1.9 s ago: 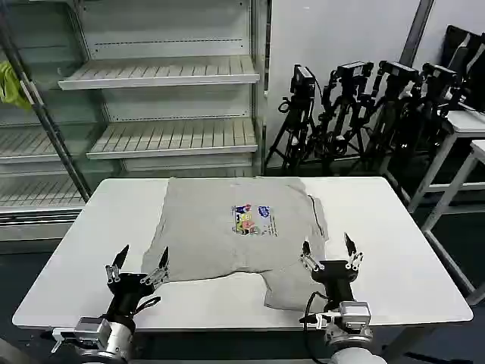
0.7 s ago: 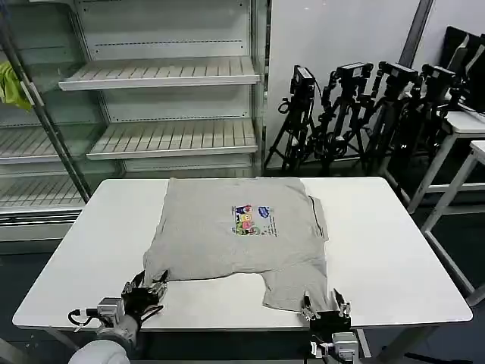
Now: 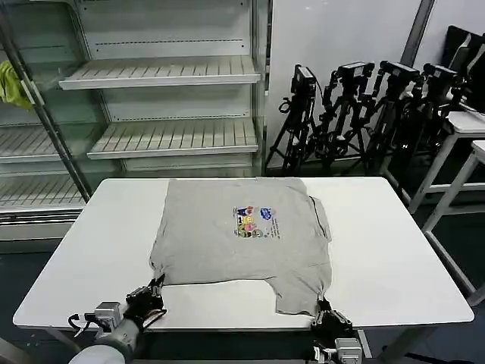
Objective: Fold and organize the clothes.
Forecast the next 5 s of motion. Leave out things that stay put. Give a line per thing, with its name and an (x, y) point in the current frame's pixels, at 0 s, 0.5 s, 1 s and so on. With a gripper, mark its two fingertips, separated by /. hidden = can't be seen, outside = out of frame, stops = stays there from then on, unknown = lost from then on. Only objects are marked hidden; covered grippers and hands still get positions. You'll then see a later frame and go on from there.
gray printed shirt: (246, 237) (251, 247) (251, 242) (251, 236) (251, 231) (251, 231) (251, 231) (253, 236) (261, 257) (264, 265) (264, 265)
robot's left gripper: (161, 274)/(163, 274) (153, 272)/(155, 272) (152, 260)/(154, 260) (161, 250)/(164, 250) (158, 245)/(184, 246) (155, 255)/(181, 255) (164, 262)/(165, 262) (167, 269)/(168, 270) (163, 287)/(166, 287) (137, 289)/(169, 292) (141, 251)/(171, 253)
robot's right gripper: (322, 295)/(322, 295) (348, 287)/(348, 287) (348, 255)/(348, 255) (327, 231)/(327, 231) (297, 235)/(324, 231) (311, 243)/(338, 240) (322, 255)/(322, 255) (324, 266)/(324, 266) (332, 294)/(352, 291) (353, 272)/(387, 269) (336, 231)/(365, 229)

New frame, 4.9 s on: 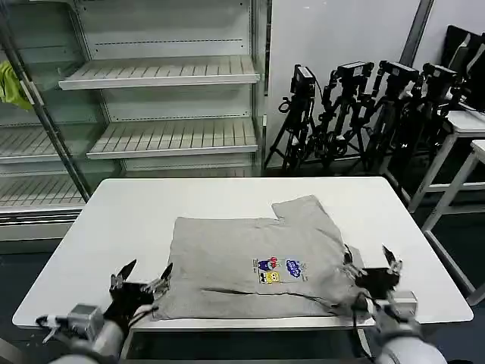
gray printed shirt: (264, 265) (264, 265) (262, 263) (259, 260) (255, 256) (253, 253) (252, 251) (256, 269) (256, 272) stops
robot's left gripper: (138, 259)/(169, 262) (162, 226)/(188, 228) (173, 218)/(196, 221) (183, 223)/(185, 223) (181, 224)/(183, 224) (178, 209)/(180, 210) (170, 211)/(172, 211) (175, 240)/(177, 241) (161, 252)/(188, 260) (149, 264)/(178, 264) (163, 275)/(164, 275)
robot's right gripper: (343, 240)/(374, 238) (313, 207)/(337, 204) (305, 197)/(326, 195) (314, 204)/(314, 204) (308, 202)/(308, 202) (307, 181)/(307, 181) (334, 185)/(334, 185) (345, 226)/(345, 226) (333, 247)/(360, 246) (345, 253)/(376, 253) (347, 260)/(379, 260)

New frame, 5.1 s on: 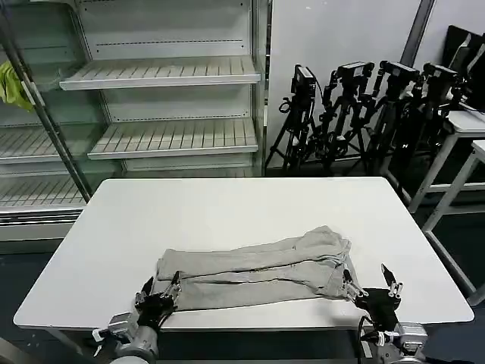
gray printed shirt: (256, 274) (256, 274) (247, 273) (209, 272) (200, 270) (223, 268) (226, 268) stops
robot's left gripper: (165, 275)/(166, 275) (170, 275)/(171, 275) (159, 270)/(160, 269) (90, 254)/(92, 253) (139, 238)/(140, 237) (214, 235)/(215, 234) (236, 248)/(251, 234) (223, 242)/(239, 230) (166, 257)/(185, 249) (163, 271)/(182, 262) (188, 267)/(204, 258)
robot's right gripper: (347, 261)/(379, 261) (349, 260)/(381, 261) (351, 258)/(385, 259) (351, 258)/(384, 259) (353, 264)/(387, 265) (356, 268)/(389, 269) (354, 267)/(387, 269) (350, 266)/(383, 267) (346, 263)/(379, 264) (352, 262)/(385, 263) (357, 263)/(391, 264)

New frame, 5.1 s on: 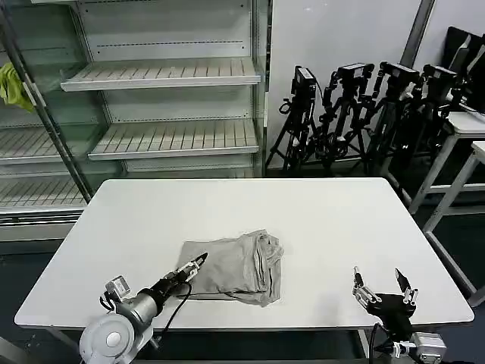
gray printed shirt: (230, 268) (236, 269) (217, 268) (146, 249) (75, 231) (131, 231) (187, 231) (213, 232) (219, 232) stops
robot's left gripper: (198, 262)/(200, 261) (202, 265)/(203, 265) (192, 257)/(194, 257) (97, 231)/(99, 230) (54, 203)/(57, 204) (160, 244)/(162, 245) (219, 222)/(234, 226) (239, 205)/(261, 205) (188, 197)/(213, 195) (138, 230)/(171, 230) (130, 242)/(167, 244)
robot's right gripper: (358, 264)/(392, 265) (359, 264)/(393, 266) (358, 261)/(393, 263) (345, 255)/(378, 255) (336, 251)/(368, 250) (343, 258)/(376, 258) (346, 265)/(380, 265) (345, 265)/(380, 265) (345, 257)/(380, 257) (334, 253)/(369, 251) (326, 251)/(361, 248)

